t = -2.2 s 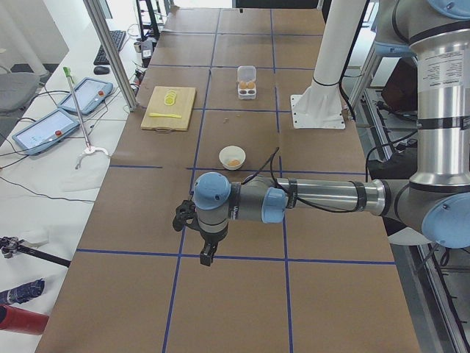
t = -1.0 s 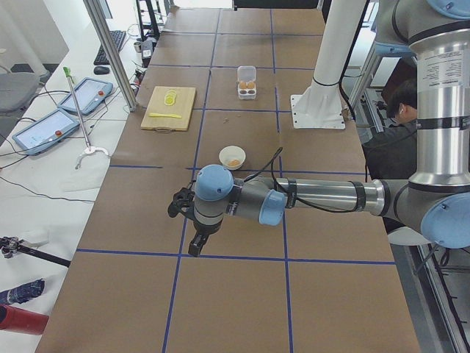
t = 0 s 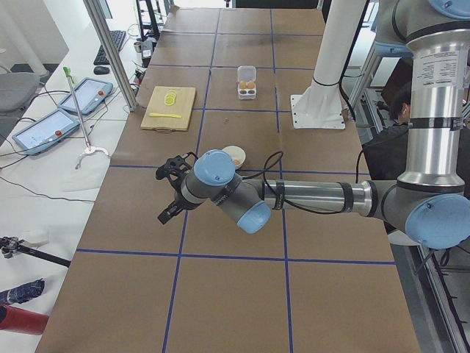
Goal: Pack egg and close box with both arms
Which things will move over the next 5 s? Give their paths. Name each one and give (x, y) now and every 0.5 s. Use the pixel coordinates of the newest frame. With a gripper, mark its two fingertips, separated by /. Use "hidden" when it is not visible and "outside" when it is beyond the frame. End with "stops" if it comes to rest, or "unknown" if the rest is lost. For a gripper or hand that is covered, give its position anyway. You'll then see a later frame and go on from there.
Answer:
robot's left gripper: (165, 217)/(187, 201) (177, 197)/(195, 179) (197, 178)/(208, 159) (219, 164)/(223, 146) (225, 160)/(227, 143) (228, 160)/(228, 146) (232, 162)/(232, 149) (233, 165)/(233, 152) stops

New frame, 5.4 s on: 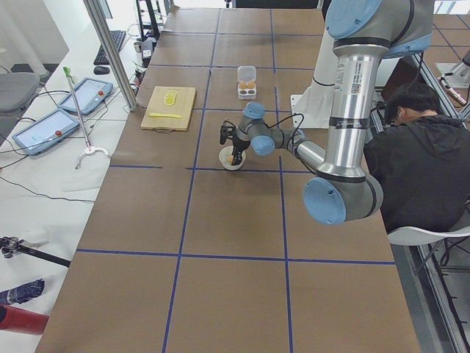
brown egg: (231, 159) (228, 152) (223, 143) (216, 107) (224, 90) (233, 74) (238, 79) (242, 83) (245, 85) (247, 85) (249, 87)
robot's left gripper: (233, 166)/(234, 155) (232, 162)/(233, 154) (224, 148)/(226, 141) (217, 115)/(220, 107) (219, 90)/(224, 83) (230, 78)/(237, 73) (240, 78)/(247, 75) (243, 82)/(251, 79) (244, 83)/(251, 81) stops

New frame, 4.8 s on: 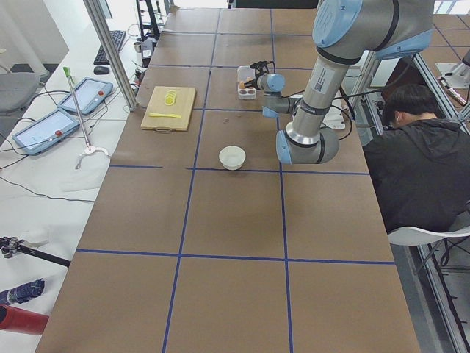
robot's left gripper: (246, 83)/(253, 82) (247, 84)/(254, 82) (247, 84)/(255, 82) (246, 83)/(256, 80) (245, 81)/(259, 75) (237, 86)/(250, 79) (226, 87)/(239, 78) (202, 99)/(214, 89) (187, 124)/(199, 113) (181, 166)/(190, 151) (181, 206)/(187, 186)

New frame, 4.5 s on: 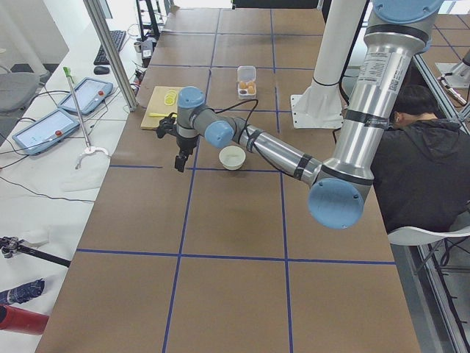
robot's left gripper: (181, 170)/(190, 154) (180, 209)/(187, 189) (199, 253)/(204, 227) (204, 260)/(208, 233) (199, 260)/(206, 233) (196, 256)/(204, 229) (194, 252)/(203, 226) (194, 252)/(202, 226) (194, 252)/(203, 226) stops
robot's right gripper: (234, 10)/(233, 4) (235, 10)/(234, 4) (235, 10)/(234, 4) (234, 10)/(233, 4) (233, 12)/(232, 7) (236, 31)/(236, 26) (240, 59)/(241, 52) (242, 74)/(244, 68) (241, 72)/(243, 67) (238, 68)/(240, 60) (231, 48)/(230, 40)

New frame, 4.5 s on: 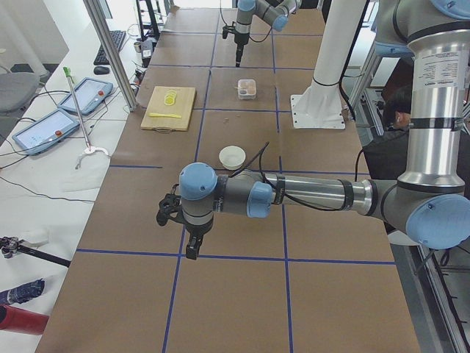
robot's left gripper: (195, 254)/(204, 228) (196, 255)/(205, 229) (199, 257)/(208, 231) (198, 255)/(207, 229) (199, 255)/(208, 229) (204, 251)/(212, 224) (208, 250)/(216, 224) stops
robot's right gripper: (238, 67)/(239, 59) (230, 46)/(229, 37) (229, 20)/(226, 13) (237, 5)/outside (237, 2)/outside (238, 3)/outside (239, 4)/outside (241, 4)/outside stops

